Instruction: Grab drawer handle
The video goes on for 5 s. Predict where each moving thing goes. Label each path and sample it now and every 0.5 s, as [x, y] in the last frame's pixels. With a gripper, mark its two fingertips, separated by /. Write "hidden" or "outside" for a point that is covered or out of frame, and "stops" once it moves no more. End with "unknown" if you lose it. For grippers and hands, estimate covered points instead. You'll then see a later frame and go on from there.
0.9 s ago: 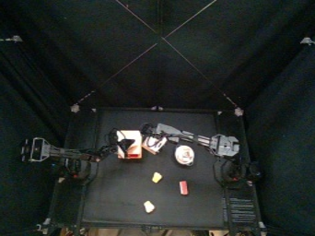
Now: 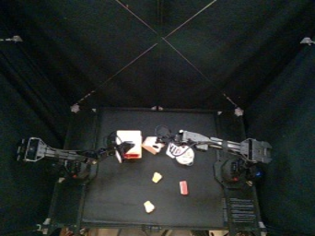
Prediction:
left gripper: [135, 145]/[134, 143] [134, 151]/[134, 149] [134, 157]/[134, 156] [133, 163]/[133, 162] [132, 167]/[132, 165] [131, 171]/[131, 169] [131, 174]/[131, 172] [130, 174]/[131, 170] [125, 169]/[130, 164] [124, 166]/[129, 161] [124, 165]/[130, 158]
right gripper: [161, 149]/[170, 159] [161, 149]/[166, 160] [160, 149]/[162, 161] [160, 149]/[157, 162] [157, 144]/[154, 154] [153, 139]/[151, 146] [150, 137]/[149, 141] [148, 138]/[147, 140] [144, 138]/[144, 140] [140, 138]/[140, 140] [137, 137]/[137, 139]

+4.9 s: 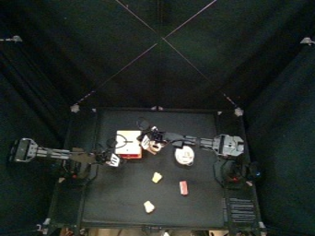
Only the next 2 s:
left gripper: [124, 165]/[130, 159] [125, 164]/[131, 158] [126, 163]/[130, 156] [127, 162]/[130, 155] [129, 161]/[131, 154]

